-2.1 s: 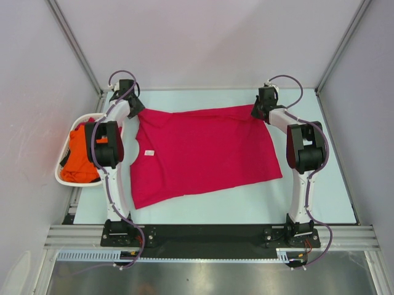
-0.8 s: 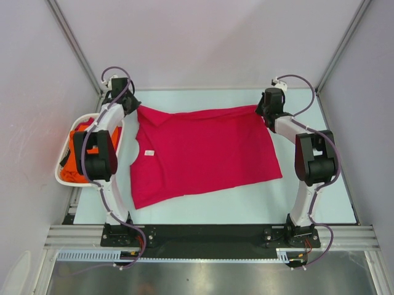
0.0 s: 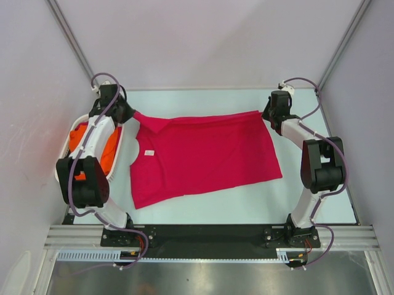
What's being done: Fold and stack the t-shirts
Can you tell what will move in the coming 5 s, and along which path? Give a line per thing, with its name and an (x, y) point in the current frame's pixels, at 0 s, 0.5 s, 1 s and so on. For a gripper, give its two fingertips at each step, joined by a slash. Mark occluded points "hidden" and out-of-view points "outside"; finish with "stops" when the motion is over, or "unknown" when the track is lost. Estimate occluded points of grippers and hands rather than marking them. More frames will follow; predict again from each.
robot's left gripper: (132, 115)/(132, 115) (136, 139)/(136, 139) (138, 152)/(138, 152) (132, 157)/(144, 148) (142, 153)/(155, 146) (146, 153)/(158, 146) (145, 153)/(157, 145) (145, 153)/(157, 145) (145, 152)/(158, 145) (143, 123)/(156, 116) (135, 128)/(148, 122)
robot's right gripper: (267, 112)/(267, 112) (266, 125)/(266, 125) (266, 128)/(266, 128) (264, 127)/(273, 131) (258, 115)/(267, 118) (256, 119)/(256, 119) (259, 124)/(259, 124) (261, 129)/(261, 129) (264, 138)/(267, 138) (269, 117)/(277, 120) (261, 124)/(269, 127)

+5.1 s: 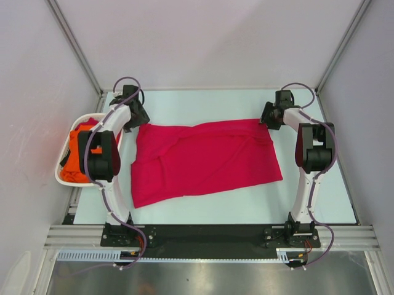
crimson t-shirt: (203, 159) (203, 159) (204, 157) (204, 150) (205, 146) stops
robot's left gripper: (131, 131)/(144, 124) (139, 137)/(148, 133) (146, 129)/(146, 129) (147, 117)/(147, 117) (137, 134)/(153, 126) (130, 151)/(148, 141) (128, 174)/(146, 164) (127, 182)/(145, 174) (127, 181)/(146, 174) (127, 181)/(146, 174) (139, 177)/(139, 177)
robot's right gripper: (259, 124)/(268, 127) (259, 123)/(262, 124) (260, 123)/(260, 123) (264, 112)/(264, 112) (261, 110)/(272, 112) (269, 122)/(280, 126) (266, 162)/(276, 166) (268, 165)/(277, 171) (274, 174)/(282, 178) (270, 174)/(270, 174) (270, 164)/(270, 164)

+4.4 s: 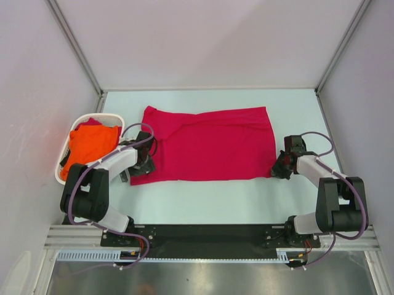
crimson t-shirt: (205, 146) (205, 146) (204, 146) (205, 146) (205, 146) (205, 144) (204, 139) (204, 137) stops
robot's left gripper: (127, 180)/(146, 174) (138, 177)/(139, 176) (133, 178)/(143, 174) (126, 184)/(143, 175) (141, 180)/(141, 180) (136, 169)/(136, 169) (140, 156)/(140, 156) (142, 140)/(142, 140) (132, 147)/(150, 138) (153, 151)/(171, 149) (163, 158)/(170, 159)
robot's right gripper: (271, 175)/(271, 175) (270, 166)/(270, 166) (269, 164)/(269, 164) (269, 163)/(269, 163) (268, 162)/(268, 162) (268, 159)/(268, 159) (269, 144)/(269, 144) (269, 134)/(269, 134) (264, 134)/(272, 139) (263, 128)/(271, 133) (264, 130)/(273, 135)

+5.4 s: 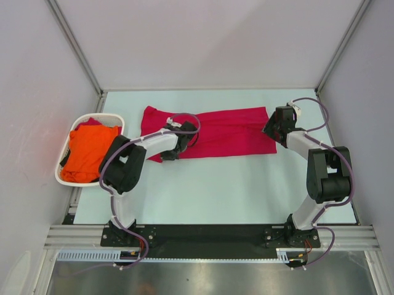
robot's left gripper: (162, 158)/(162, 158) (163, 132)/(163, 132) (151, 118)/(168, 118) (133, 146)/(152, 143) (144, 155)/(158, 143) (160, 147)/(160, 147) (157, 138)/(157, 138) (149, 109)/(149, 109) (150, 126)/(160, 117) (159, 132)/(172, 126) (168, 127)/(181, 123)
robot's right gripper: (265, 130)/(273, 135) (265, 131)/(273, 136) (264, 131)/(272, 136) (261, 131)/(269, 136) (259, 131)/(267, 136) (259, 131)/(267, 136) (259, 131)/(266, 136) (259, 131)/(266, 136) (260, 131)/(268, 136) (268, 120)/(276, 124) (247, 117)/(255, 118)

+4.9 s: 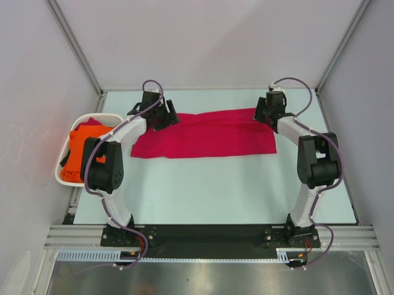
robot's left gripper: (167, 127)/(180, 122) (168, 133)/(181, 128) (167, 135)/(181, 131) (167, 135)/(180, 131) (167, 136)/(180, 132) (166, 137)/(180, 133) stops
robot's right gripper: (254, 116)/(263, 118) (217, 120)/(225, 116) (218, 126)/(223, 121) (219, 121)/(220, 121) (223, 125)/(223, 125) (219, 122)/(222, 119) (217, 127)/(223, 122) (216, 124)/(221, 120) (221, 121)/(221, 121) (219, 121)/(219, 121) (219, 129)/(219, 129)

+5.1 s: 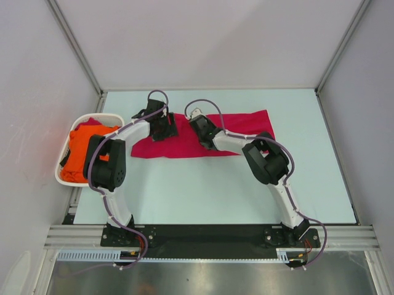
robot's left gripper: (165, 139)/(178, 136) (164, 140)/(177, 136) (164, 140)/(177, 137) (163, 141)/(177, 137) (163, 141)/(176, 138) (163, 142)/(176, 138) (163, 141)/(176, 138) (161, 140)/(174, 136) (146, 148)/(161, 143) (145, 168)/(159, 162) (156, 169)/(156, 169)
robot's right gripper: (219, 131)/(219, 131) (235, 133)/(245, 130) (277, 116)/(283, 120) (265, 124)/(269, 128) (263, 127)/(263, 127) (274, 122)/(274, 122) (272, 133)/(278, 137) (268, 117)/(277, 121) (271, 116)/(278, 120) (266, 114)/(272, 118) (258, 118)/(258, 118)

